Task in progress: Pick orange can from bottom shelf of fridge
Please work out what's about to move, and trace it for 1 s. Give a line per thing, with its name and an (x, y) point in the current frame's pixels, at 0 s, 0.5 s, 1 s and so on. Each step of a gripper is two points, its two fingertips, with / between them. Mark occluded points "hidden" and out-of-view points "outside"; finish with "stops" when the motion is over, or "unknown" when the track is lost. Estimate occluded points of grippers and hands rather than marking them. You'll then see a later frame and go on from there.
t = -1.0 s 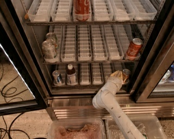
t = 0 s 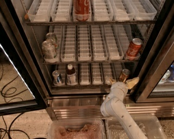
white robot gripper with yellow fingers: (110, 79)/(138, 78) (109, 80)/(138, 80) (109, 86)/(139, 86)

